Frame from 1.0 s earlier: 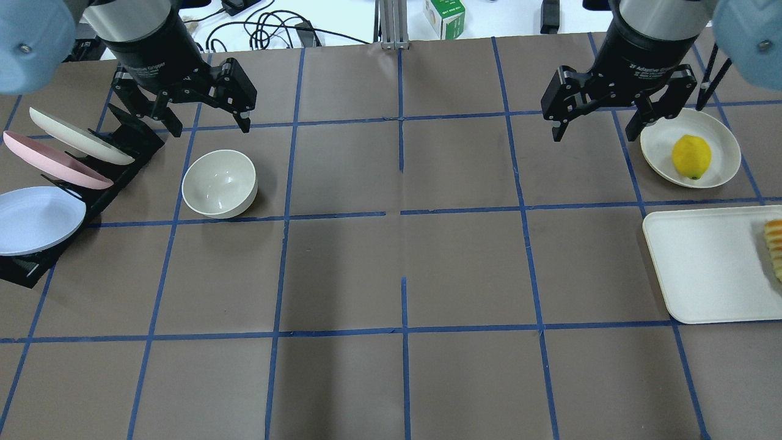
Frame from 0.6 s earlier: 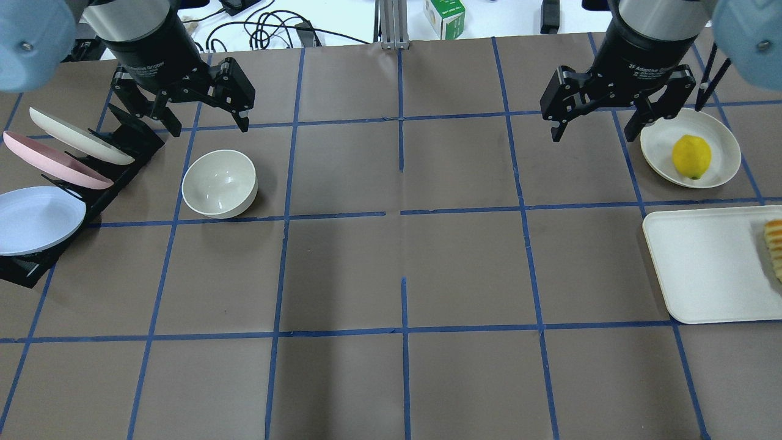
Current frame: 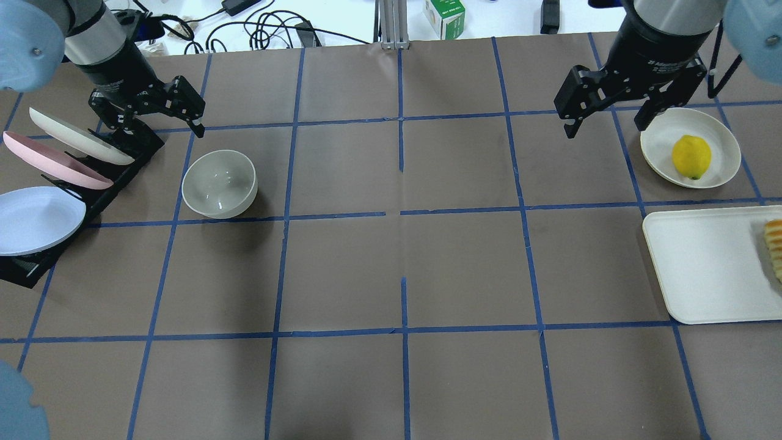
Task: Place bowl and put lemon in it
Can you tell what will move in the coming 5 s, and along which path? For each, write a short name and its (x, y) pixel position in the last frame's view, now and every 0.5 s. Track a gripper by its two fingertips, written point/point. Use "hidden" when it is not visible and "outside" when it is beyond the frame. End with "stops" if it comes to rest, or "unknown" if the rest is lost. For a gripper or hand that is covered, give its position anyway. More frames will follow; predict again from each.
white bowl: (220, 183) (220, 183) (220, 183) (228, 182) (263, 174) (324, 169) (399, 185) (404, 192) stops
yellow lemon: (692, 156) (692, 156) (692, 156) (692, 156) (692, 156) (692, 156) (692, 156) (698, 154) (701, 143) (657, 130) (556, 133)
robot's left gripper: (152, 140)/(201, 134) (159, 166)/(199, 162) (177, 191)/(207, 188) (195, 193)/(196, 193) (201, 185)/(201, 185) (292, 180)/(292, 180) (369, 197)/(369, 197) (372, 204)/(372, 204) (368, 203)/(370, 203) (282, 157)/(323, 151) (209, 122)/(261, 120)
robot's right gripper: (571, 133)/(635, 128) (624, 119)/(683, 118) (663, 115)/(717, 115) (672, 128)/(722, 128) (678, 139)/(726, 139) (676, 144)/(723, 144) (672, 150)/(716, 150) (681, 151)/(712, 151) (690, 137)/(723, 137) (639, 124)/(676, 126) (536, 125)/(573, 130)

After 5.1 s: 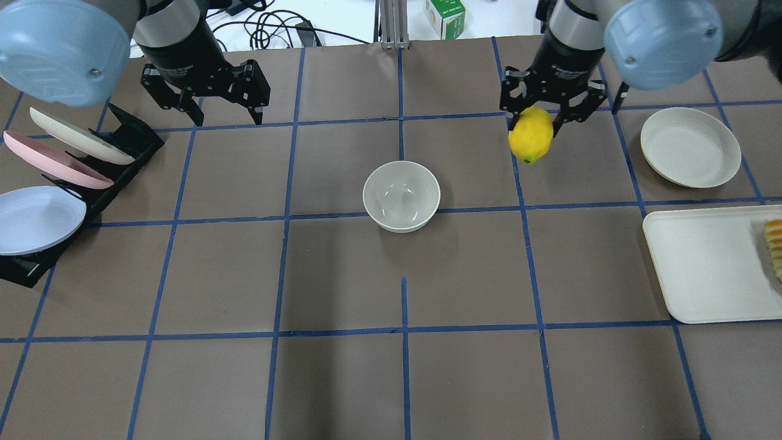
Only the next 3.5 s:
yellow lemon: (530, 134) (479, 158) (427, 181) (398, 193) (396, 197) stops
robot's left gripper: (205, 122)/(258, 120) (195, 133)/(250, 131) (196, 135)/(252, 134) (189, 134)/(248, 133) (188, 135)/(248, 134) (186, 133)/(246, 131) stops
robot's right gripper: (510, 129)/(547, 135) (429, 153)/(463, 159) (394, 181)/(426, 186) (385, 189)/(416, 194) (381, 186)/(416, 192) (398, 168)/(446, 176) (485, 139)/(544, 146) (538, 136)/(605, 144)

